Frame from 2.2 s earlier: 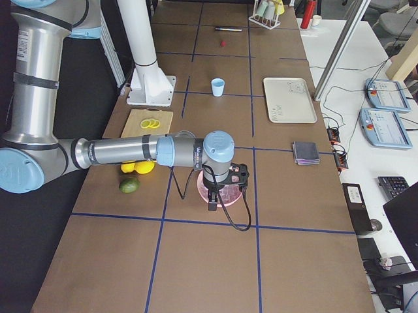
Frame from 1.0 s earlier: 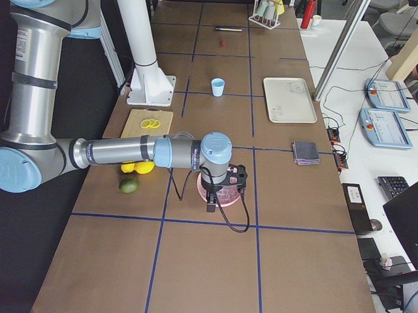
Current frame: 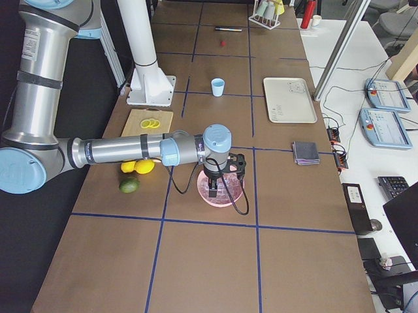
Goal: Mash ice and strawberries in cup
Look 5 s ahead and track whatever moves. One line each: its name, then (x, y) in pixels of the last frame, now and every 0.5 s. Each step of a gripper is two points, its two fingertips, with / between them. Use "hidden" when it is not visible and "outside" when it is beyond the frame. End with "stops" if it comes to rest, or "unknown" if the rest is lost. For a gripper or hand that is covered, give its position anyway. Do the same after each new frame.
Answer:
clear ice cube: hidden (214, 185) (214, 185) (214, 185) (214, 185) (214, 185) (214, 185) (217, 170) (221, 147) (219, 109) (219, 91)
robot's right gripper: (214, 171)/(212, 191) (213, 168)/(210, 186) (213, 170)/(209, 186) (214, 171)/(209, 186) (214, 173)/(210, 188) (216, 175)/(212, 188) (216, 177)/(213, 186) (218, 176)/(216, 181) (222, 144)/(221, 149) (220, 101)/(219, 106) (220, 78)/(218, 82)

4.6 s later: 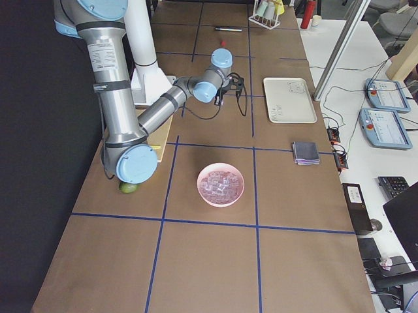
clear ice cube: (218, 104) (219, 89) (221, 76) (219, 78) hidden hidden hidden hidden hidden hidden hidden
robot's right gripper: (219, 96)/(218, 101) (220, 76)/(219, 80) (223, 72)/(221, 76) (221, 75)/(219, 78) (221, 72)/(217, 80) (224, 84)/(219, 97) (225, 118)/(224, 134) (223, 145)/(227, 162) (221, 160)/(228, 176) (221, 169)/(230, 185) (222, 174)/(232, 189)

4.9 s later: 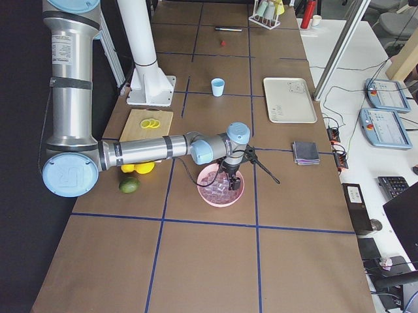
clear ice cube: (235, 188) (235, 188) (235, 188) (236, 185) (237, 181) (238, 176) (239, 147) (236, 119) (224, 94) (216, 81) (217, 82)
robot's right gripper: (221, 173)/(230, 189) (224, 176)/(232, 189) (224, 178)/(231, 189) (223, 178)/(229, 189) (225, 180)/(228, 186) (231, 165)/(235, 171) (237, 125)/(238, 131) (229, 89)/(229, 95) (218, 77)/(217, 81) stops

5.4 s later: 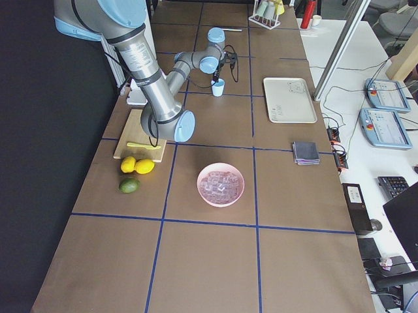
clear ice cube: (220, 189) (220, 189) (220, 189) (220, 189) (220, 189) (220, 189) (221, 181) (222, 174) (222, 144) (220, 98) (217, 88)
robot's right gripper: (219, 71)/(217, 82) (222, 80)/(219, 94) (225, 115)/(224, 132) (226, 153)/(222, 170) (227, 173)/(220, 189) (224, 177)/(217, 193) (223, 180)/(218, 193) (223, 183)/(221, 188) (228, 146)/(226, 150) (223, 96)/(221, 99) (219, 76)/(217, 79)

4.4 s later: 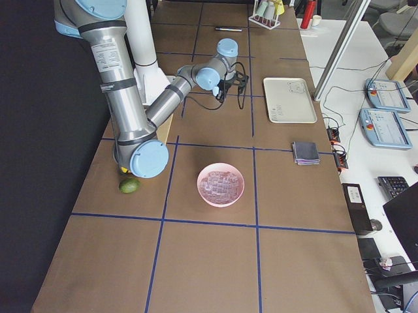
clear ice cube: (220, 99) (217, 89) (215, 79) hidden hidden hidden hidden hidden hidden hidden hidden
robot's left gripper: outside outside outside outside outside outside outside (228, 11)/(225, 15) (226, 27)/(222, 33) (225, 35)/(222, 41) (224, 37)/(222, 43)
robot's right gripper: (224, 100)/(222, 104) (219, 77)/(217, 80) (218, 75)/(216, 78) (218, 76)/(216, 79) (220, 74)/(215, 82) (222, 78)/(214, 89) (227, 91)/(220, 104) (228, 110)/(223, 124) (226, 118)/(222, 133) stops

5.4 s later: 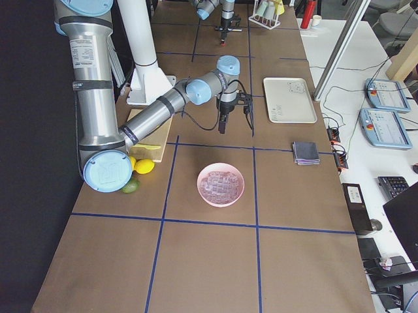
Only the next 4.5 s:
robot's left gripper: (223, 39)/(221, 45) (223, 41)/(221, 46) (223, 44)/(222, 46) (228, 47)/(228, 48) (225, 69)/(226, 71) (225, 76)/(226, 77) (221, 77)/(222, 79) (219, 77)/(221, 79) (224, 60)/(226, 63) (231, 38)/(230, 43)
robot's right gripper: (226, 118)/(222, 133) (226, 118)/(222, 133) (226, 118)/(222, 133) (226, 118)/(222, 133) (226, 119)/(222, 133) (226, 119)/(222, 133) (226, 118)/(222, 133) (226, 118)/(222, 133) (227, 122)/(225, 138) (232, 132)/(230, 148)

